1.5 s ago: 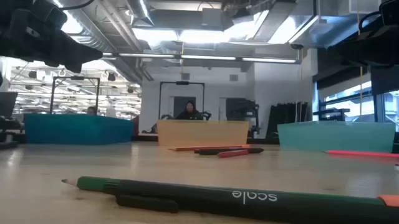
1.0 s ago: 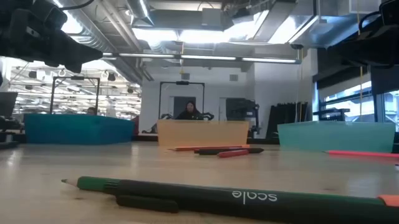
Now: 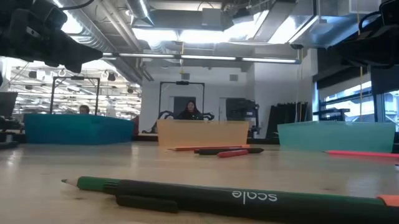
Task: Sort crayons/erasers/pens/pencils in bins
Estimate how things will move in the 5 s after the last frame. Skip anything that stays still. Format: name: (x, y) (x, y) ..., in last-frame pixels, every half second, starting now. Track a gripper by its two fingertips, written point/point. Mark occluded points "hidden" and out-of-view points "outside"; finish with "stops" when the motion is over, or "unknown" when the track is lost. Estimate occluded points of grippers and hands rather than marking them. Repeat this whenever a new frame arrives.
robot's left gripper: (103, 56)/(103, 56) (103, 56)/(103, 56) (104, 19)/(104, 19) (120, 7)/(120, 7) (138, 31)/(138, 31) (134, 35)/(134, 35) (73, 30)/(73, 30) (26, 28)/(33, 27) outside outside outside
robot's right gripper: (334, 50)/(333, 50) (335, 14)/(333, 15) (326, 14)/(325, 15) outside (318, 2)/(318, 3) (317, 8)/(316, 9) (316, 6)/(315, 8) (315, 5)/(314, 6) outside outside outside

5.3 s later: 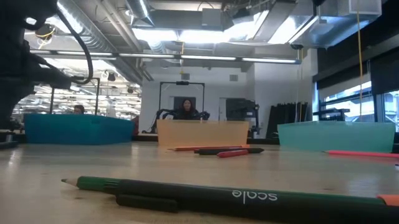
black pen: (5, 146) (5, 146) (7, 146) (11, 144) (16, 139) (21, 134) (48, 111) (92, 79) (109, 79) (93, 94) hidden
robot's left gripper: outside outside outside outside outside outside (18, 106)/(21, 105) (84, 71)/(85, 69) (108, 77)/(109, 77) (82, 98)/(83, 98) (73, 114)/(74, 114)
robot's right gripper: outside outside outside outside outside outside outside outside (289, 5)/(288, 6) (286, 11)/(285, 12) (286, 12)/(285, 12)

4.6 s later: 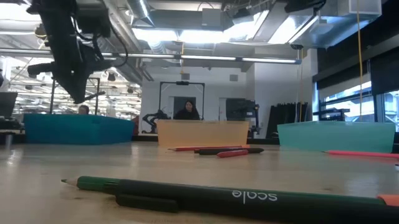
robot's left gripper: (80, 101)/(82, 101) (72, 116)/(73, 116) (67, 125)/(68, 126) (71, 127)/(75, 128) (79, 112)/(84, 113) (128, 53)/(131, 51) (136, 20)/(136, 16) stops
robot's right gripper: (286, 11)/(285, 12) (285, 12)/(285, 12) (285, 12)/(285, 12) (285, 12)/(285, 12) (285, 12)/(285, 12) (285, 9)/(284, 9) (270, 46)/(270, 46) (259, 87)/(254, 87) (253, 133)/(247, 130) (248, 141)/(242, 140) (245, 142)/(240, 140)

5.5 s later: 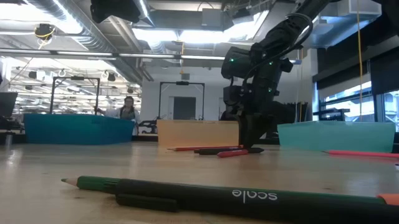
red-orange pencil: (209, 148) (207, 147) (208, 124) (204, 110) (201, 101) hidden hidden hidden hidden hidden hidden
robot's left gripper: (138, 21)/(138, 17) (138, 21)/(138, 17) (138, 21)/(138, 17) (139, 22)/(139, 18) (143, 28)/(145, 25) (144, 30)/(146, 28) (144, 30)/(146, 28) (143, 30)/(144, 28) (145, 27)/(146, 25) (156, 6)/(156, 1) (157, 5)/(157, 1)
robot's right gripper: (247, 153)/(243, 152) (247, 154)/(245, 153) (245, 129)/(243, 129) (222, 90)/(221, 90) (226, 119)/(226, 119) (228, 130)/(228, 130) (229, 129)/(229, 128) (250, 81)/(249, 84) (330, 59)/(329, 66) outside outside

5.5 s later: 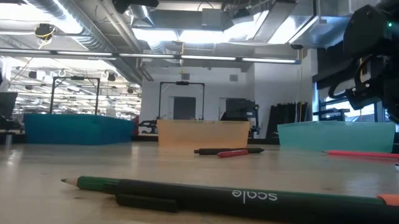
pink pencil: (367, 154) (366, 154) (365, 154) (365, 154) (365, 154) (365, 154) (365, 154) (365, 154) (363, 155) (362, 156) (350, 131)

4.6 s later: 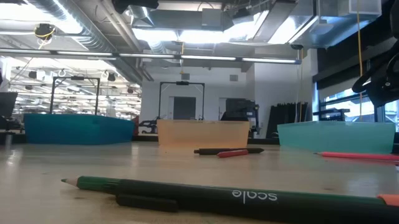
pink pencil: (362, 156) (347, 124) (288, 115) (230, 105) hidden hidden hidden hidden hidden hidden hidden
robot's left gripper: (157, 6)/(157, 2) (157, 6)/(157, 2) (157, 7)/(157, 3) (157, 20)/(159, 18) (155, 30)/(157, 30) (154, 32)/(156, 32) (154, 33)/(157, 32) (154, 36)/(155, 35) (153, 26)/(153, 24) (156, 20)/(155, 17) (157, 19)/(156, 15)
robot's right gripper: outside outside (290, 80)/(290, 81) (229, 92)/(229, 92) (230, 125)/(230, 125) (229, 132)/(229, 132) (233, 116)/(233, 116) (270, 69)/(271, 71) (353, 80)/(358, 81) outside outside

